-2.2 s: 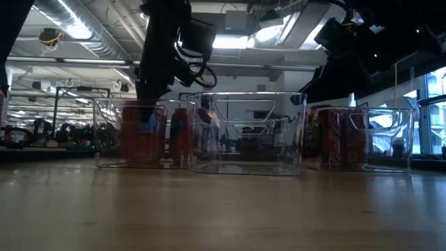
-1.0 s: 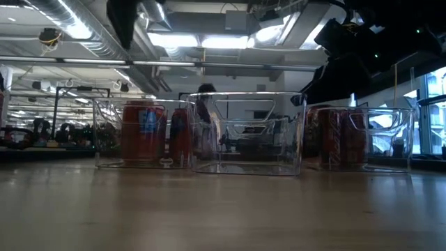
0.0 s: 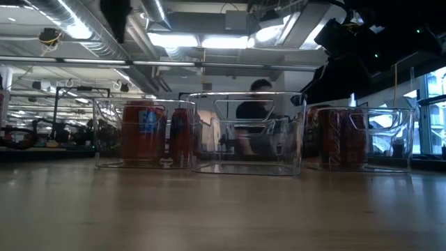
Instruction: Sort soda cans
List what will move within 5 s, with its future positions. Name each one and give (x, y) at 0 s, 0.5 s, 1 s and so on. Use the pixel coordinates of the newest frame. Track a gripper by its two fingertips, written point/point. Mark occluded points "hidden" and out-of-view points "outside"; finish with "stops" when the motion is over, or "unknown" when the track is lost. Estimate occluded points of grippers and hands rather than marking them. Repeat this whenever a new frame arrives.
orange Fanta can: hidden hidden hidden hidden hidden hidden (1, 106) (64, 62) (124, 59) (162, 70) (167, 86)
robot's left gripper: (121, 43)/(123, 29) (80, 63)/(66, 57) (15, 87)/outside (25, 96)/outside outside outside outside (44, 54)/(44, 37) (108, 60)/(119, 41) (161, 64)/(168, 51) (168, 83)/(169, 81)
robot's right gripper: (293, 104)/(291, 102) (293, 104)/(291, 102) (292, 103)/(291, 101) (287, 93)/(287, 94) stops

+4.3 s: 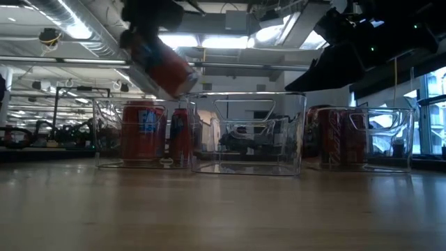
orange Fanta can: (160, 63) (165, 80) (171, 96) (173, 112) (170, 125) (169, 133) stops
robot's left gripper: (141, 66)/(150, 48) (162, 72)/(166, 68) (166, 88)/(167, 88) (159, 98)/(159, 97) (163, 108)/(164, 109) (176, 110)/(179, 110) (184, 71)/(187, 68) (191, 36)/(191, 18) (187, 57)/(182, 26) (154, 90)/(154, 69) (153, 93)/(150, 76)
robot's right gripper: (286, 91)/(285, 90) (286, 91)/(285, 90) (287, 94)/(286, 93) (288, 95)/(287, 94) (288, 95)/(287, 94) (288, 96)/(287, 95) (288, 96)/(287, 94) (297, 92)/(286, 96) (317, 75)/(301, 89) (350, 15)/(350, 40) (415, 38)/(432, 51)

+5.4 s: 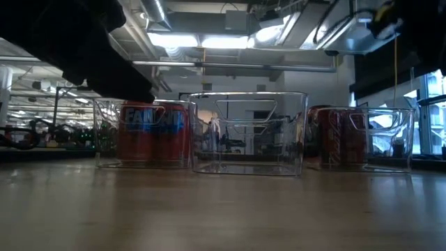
silver and orange can: hidden hidden hidden hidden hidden (421, 116) (363, 87) (306, 58) (271, 72) (272, 108) (271, 125)
robot's left gripper: (153, 100)/(149, 89) (153, 101)/(149, 90) (153, 101)/(149, 91) (153, 101)/(149, 91) (153, 101)/(149, 91) (153, 101)/(149, 91) (153, 101)/(150, 90) (162, 101)/(164, 89) (172, 107)/(177, 100) (155, 119)/(160, 120) (141, 129)/(147, 133)
robot's right gripper: (431, 72)/outside outside outside outside outside (445, 96)/outside (385, 45)/(393, 67) (313, 23)/(314, 50) (274, 57)/(279, 68) (275, 94)/(278, 93) (275, 113)/(275, 108)

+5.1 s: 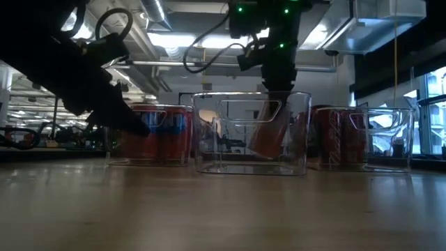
robot's left gripper: (142, 129)/(147, 133) (141, 128)/(146, 132) (140, 129)/(145, 132) (140, 129)/(145, 131) (141, 128)/(145, 130) (140, 128)/(146, 129) (147, 122)/(154, 118) stops
robot's right gripper: (273, 117)/(274, 111) (269, 121)/(271, 115) (267, 121)/(270, 115) (277, 87)/(280, 86) (332, 12)/(326, 38) outside/(419, 16) outside outside outside outside outside

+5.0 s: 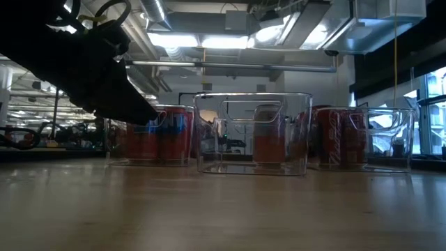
silver and orange can: hidden hidden hidden (445, 149) (348, 34) (262, 26) (241, 82) (237, 115) (234, 131) (232, 134) (232, 134)
robot's left gripper: (146, 123)/(155, 117) (146, 123)/(155, 117) (146, 123)/(155, 117) (146, 123)/(155, 117) (146, 123)/(155, 117) (146, 123)/(154, 118) (148, 123)/(148, 124) (150, 122)/(146, 127) stops
robot's right gripper: outside outside outside outside outside/(379, 23) outside/(267, 19) (242, 67)/(248, 71) (236, 103)/(242, 101) (232, 119)/(239, 115) (228, 124)/(236, 121) (231, 122)/(239, 118)

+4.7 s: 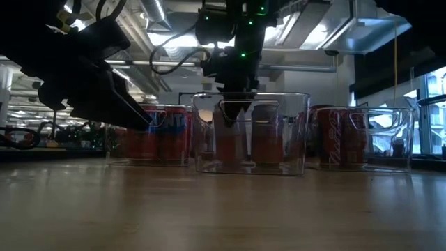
robot's left gripper: (150, 121)/(146, 127) (150, 121)/(146, 127) (150, 122)/(145, 128) (149, 122)/(146, 126) (148, 124)/(147, 125) (142, 130)/(143, 132) (145, 127)/(143, 131) (148, 124)/(146, 127) stops
robot's right gripper: (228, 125)/(237, 121) (232, 110)/(240, 108) (252, 53)/(258, 63) outside/(298, 10) outside outside/(439, 38) outside outside outside outside outside

